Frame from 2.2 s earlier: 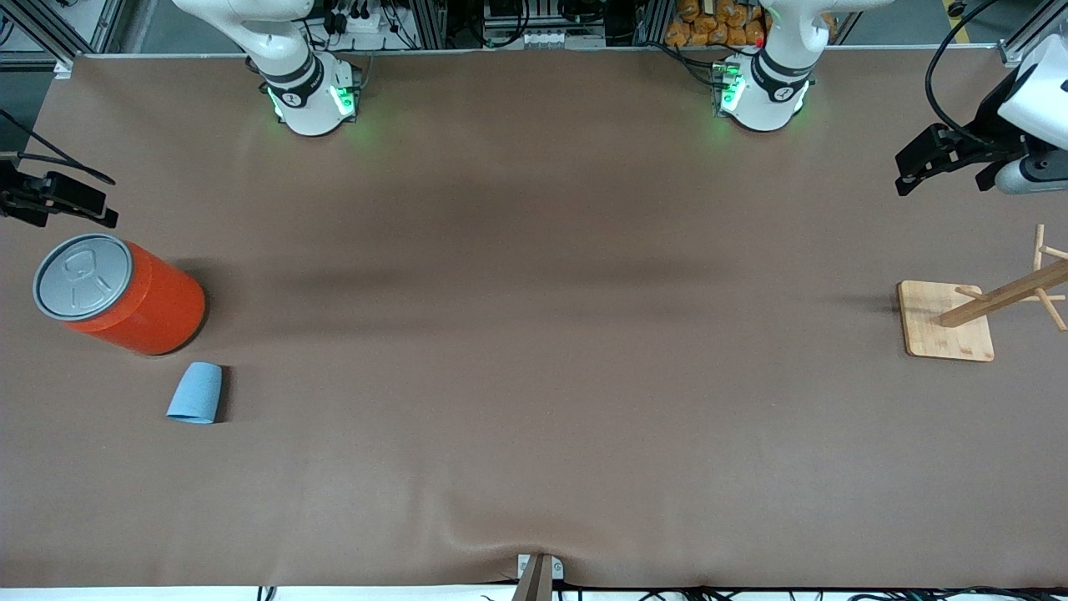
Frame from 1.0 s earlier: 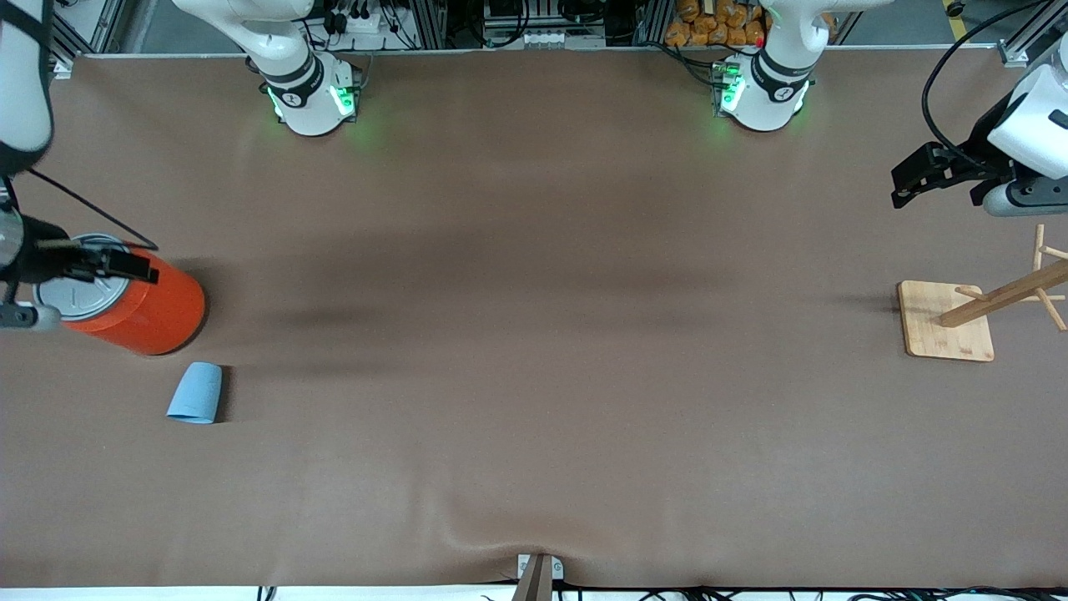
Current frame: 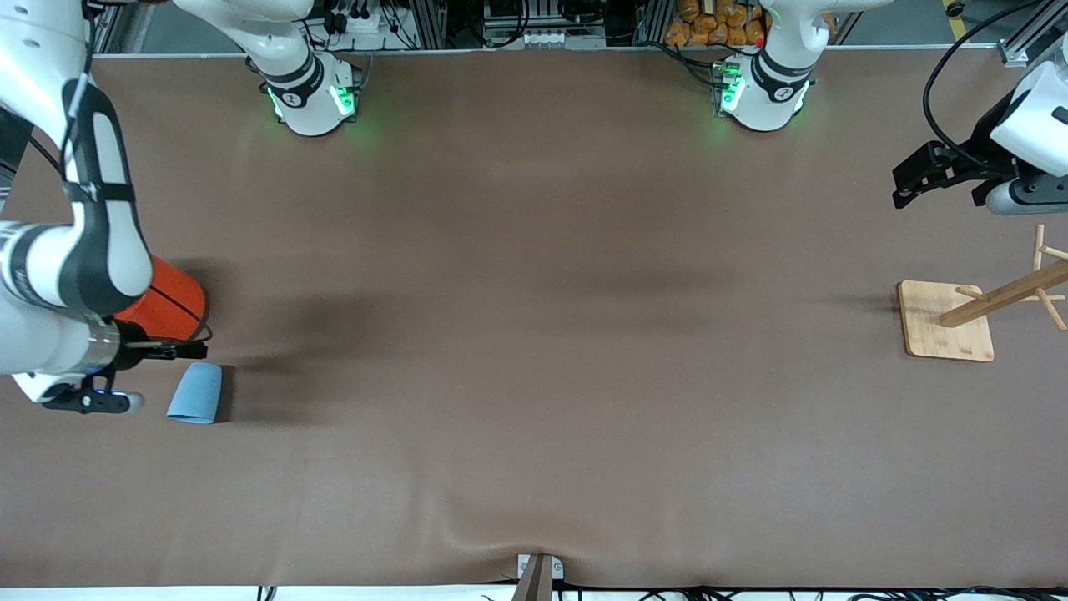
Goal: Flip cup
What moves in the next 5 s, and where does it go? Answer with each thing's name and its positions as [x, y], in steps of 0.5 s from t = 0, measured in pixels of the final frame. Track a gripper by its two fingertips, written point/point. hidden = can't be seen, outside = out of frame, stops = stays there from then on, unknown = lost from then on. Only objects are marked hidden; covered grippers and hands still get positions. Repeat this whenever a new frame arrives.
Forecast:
light blue cup: [197, 392] [197, 392] [198, 393] [202, 394] [206, 395] [217, 389] [239, 391] [331, 378] [407, 352] [479, 323] [533, 303]
robot's right gripper: [154, 348]/[203, 351] [172, 373]/[218, 367] [172, 386]/[216, 375] [181, 397]/[225, 385] [197, 396]/[231, 388] [206, 390]/[239, 378] [222, 395]/[255, 368] [311, 392]/[335, 357] [395, 361]/[404, 321] [513, 319]/[509, 282] [539, 318]/[531, 285]

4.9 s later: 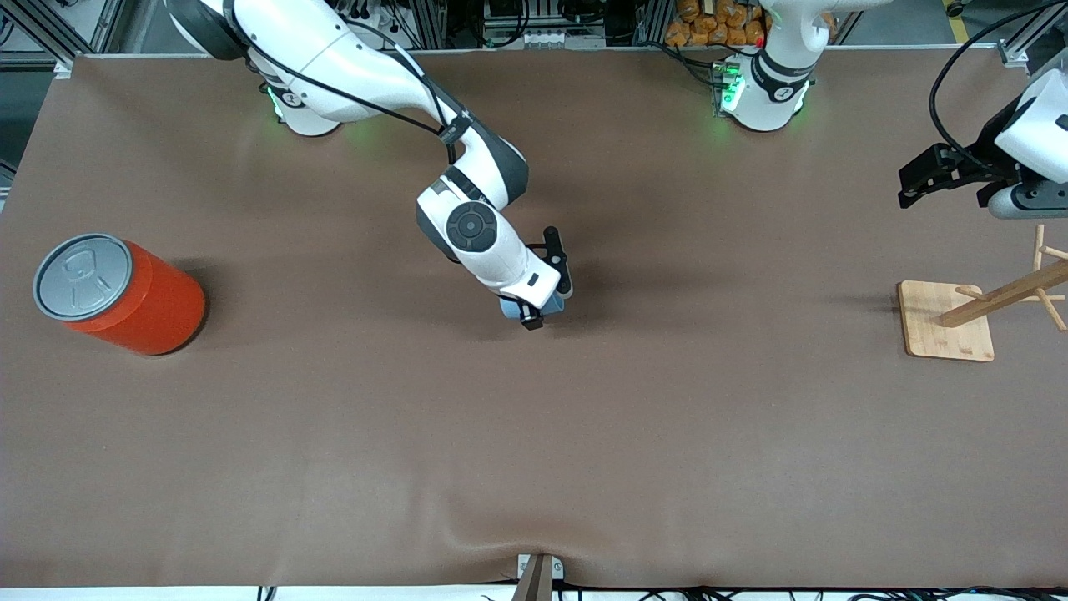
robot's left gripper: [904, 202]/[975, 201] [908, 202]/[980, 201] [913, 202]/[985, 202] [912, 202]/[985, 202] [912, 202]/[984, 202] [909, 202]/[981, 203] [906, 203]/[977, 203] [847, 229]/[913, 226] [718, 270]/[769, 271] [623, 297]/[660, 293] [588, 304]/[618, 297]
robot's right gripper: [538, 316]/[530, 283] [539, 321]/[531, 289] [539, 328]/[530, 289] [533, 323]/[529, 281] [526, 313]/[527, 269] [510, 307]/[519, 262] [462, 340]/[483, 296] [375, 398]/[413, 362] [311, 432]/[359, 408] [287, 439]/[338, 430] [249, 464]/[299, 461]

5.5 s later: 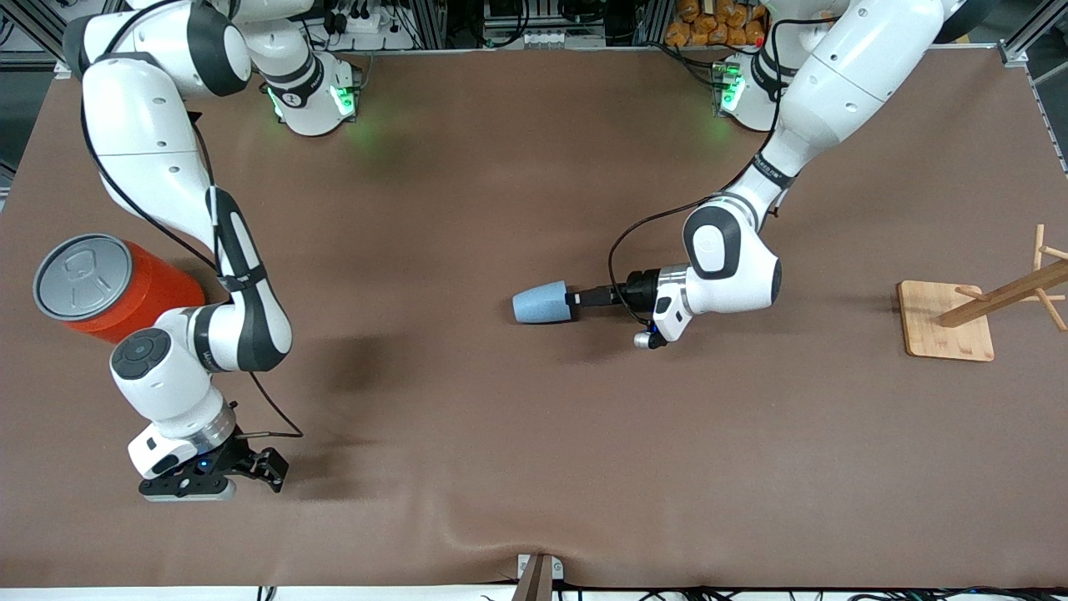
light blue cup: [542, 302] [542, 302] [542, 302] [542, 302] [541, 307] [557, 324] [651, 368] [769, 414] [827, 421] [854, 410] [881, 398]
robot's left gripper: [565, 299]/[588, 294] [546, 292]/[567, 287] [547, 292]/[567, 290] [539, 296]/[557, 293] [539, 300]/[543, 300] [561, 323]/[562, 323] [646, 371]/[647, 371] [777, 425]/[779, 424] [836, 428]/[839, 427] [907, 413]/[909, 412] [881, 403]/[884, 402]
robot's right gripper: [225, 489]/[276, 488] [224, 493]/[275, 492] [209, 480]/[260, 480] [194, 436]/[244, 438] [175, 410]/[227, 412] [158, 390]/[211, 393] [151, 372]/[205, 375] [138, 345]/[192, 349] [130, 326]/[186, 329] [111, 300]/[168, 304] [78, 272]/[139, 277]

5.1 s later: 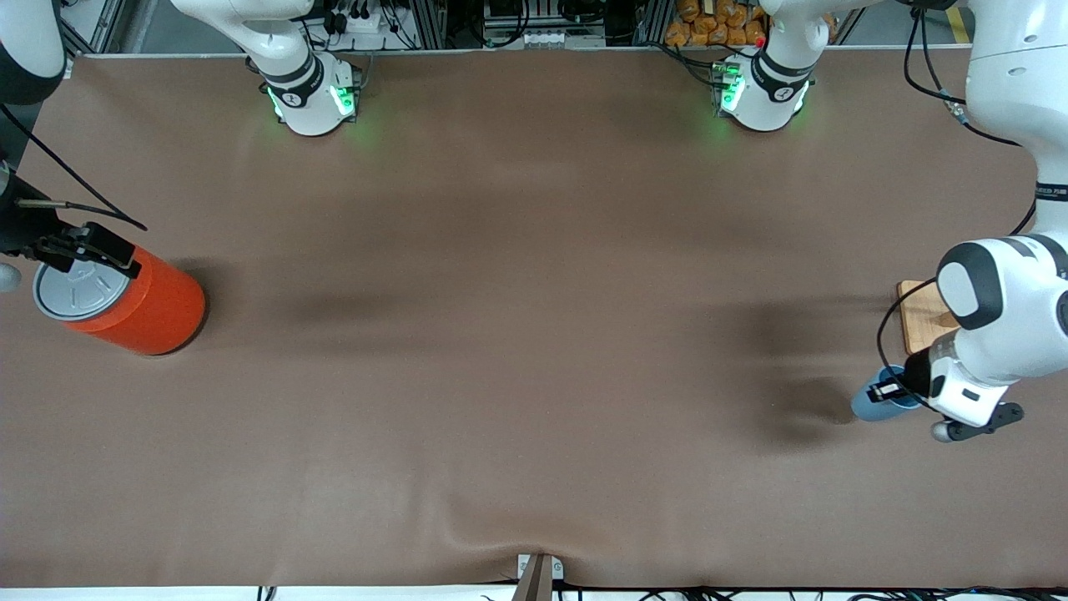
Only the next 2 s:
light blue cup: [886, 396] [868, 384] [849, 373] [839, 367] [839, 367]
robot's left gripper: [870, 397]/[872, 396] [843, 370]/[845, 369] [827, 369]/[830, 368] [816, 383]/[851, 373] [847, 330]/[904, 319]
robot's right gripper: [74, 267]/[136, 272] [58, 234]/[123, 240] [38, 211]/[104, 218] [32, 215]/[98, 222] [38, 222]/[104, 229]

